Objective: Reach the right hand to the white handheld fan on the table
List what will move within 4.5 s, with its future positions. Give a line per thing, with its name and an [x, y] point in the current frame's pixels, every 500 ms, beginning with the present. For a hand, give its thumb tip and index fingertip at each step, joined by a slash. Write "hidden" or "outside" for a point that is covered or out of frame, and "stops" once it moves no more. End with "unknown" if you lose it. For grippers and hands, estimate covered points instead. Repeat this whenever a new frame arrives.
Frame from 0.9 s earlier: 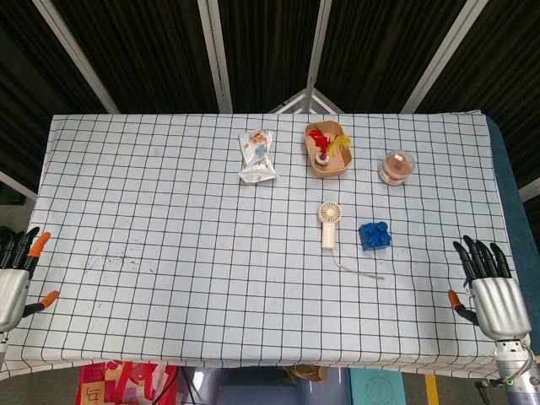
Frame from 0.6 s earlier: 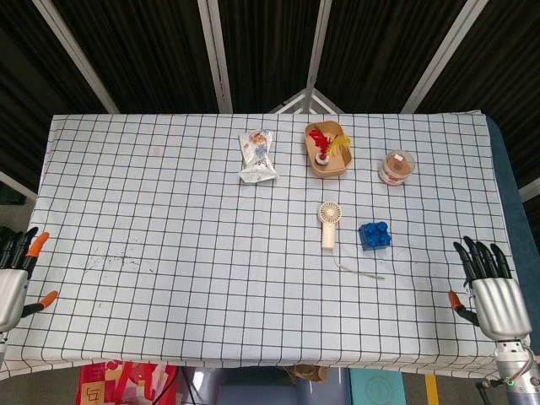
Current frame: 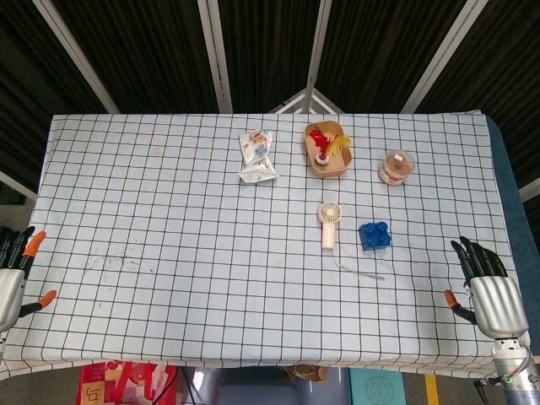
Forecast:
right robot hand: [447, 292]/[452, 241] [404, 272]/[402, 229] [349, 262]/[343, 224] [331, 261]/[325, 225] [333, 261]/[328, 225] [333, 261]/[329, 225] [333, 263]/[329, 226] [330, 264]/[327, 227] [322, 249]/[316, 210] [366, 273]/[356, 232]

